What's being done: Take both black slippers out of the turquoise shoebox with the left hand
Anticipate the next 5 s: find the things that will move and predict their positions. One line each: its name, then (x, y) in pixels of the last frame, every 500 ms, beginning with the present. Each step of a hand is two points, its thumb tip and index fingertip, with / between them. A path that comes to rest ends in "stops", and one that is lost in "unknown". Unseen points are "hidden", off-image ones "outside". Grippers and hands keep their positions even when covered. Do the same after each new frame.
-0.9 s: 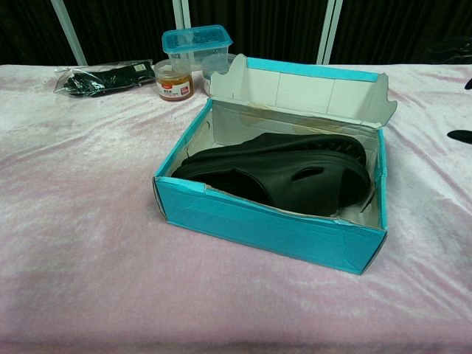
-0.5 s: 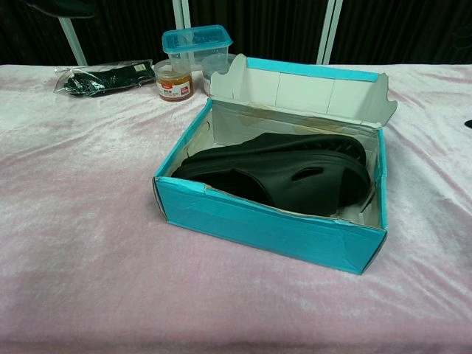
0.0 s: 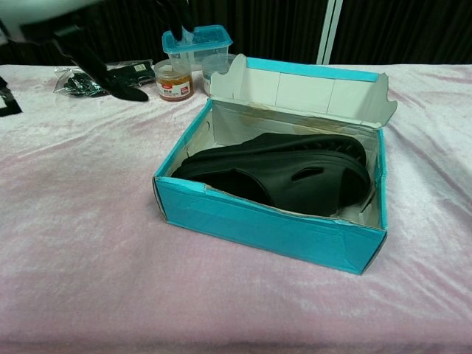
black slipper: (274, 161) (274, 161) (274, 161) (274, 161) (273, 159) (273, 150) (275, 116) (211, 53) (103, 83) (99, 108) (98, 119)
left robot hand: (147, 97)/(179, 39) (232, 151)/(256, 107) (260, 153)/(276, 111) (274, 156)/(282, 119) (273, 158)/(283, 131) (269, 148)/(283, 129) (270, 107)/(281, 83) (211, 39)/(216, 9) (125, 76)/(129, 42) (162, 86)/(167, 37) (230, 132)/(238, 78)

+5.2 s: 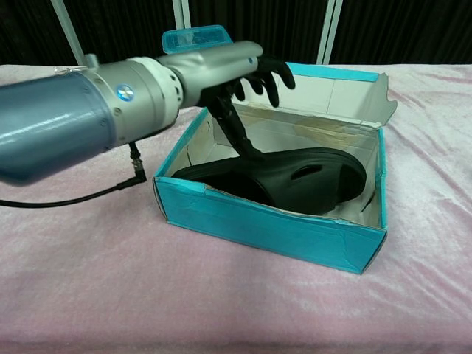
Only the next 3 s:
black slipper: (271, 181) (271, 179) (268, 157) (238, 110) (167, 81) (86, 124) (105, 134)
left robot hand: (265, 159)/(276, 106) (296, 195)/(303, 148) (300, 173)/(296, 126) (266, 108)/(256, 57) (196, 67)/(180, 14) (111, 111)/(99, 60) (88, 105)/(80, 28)

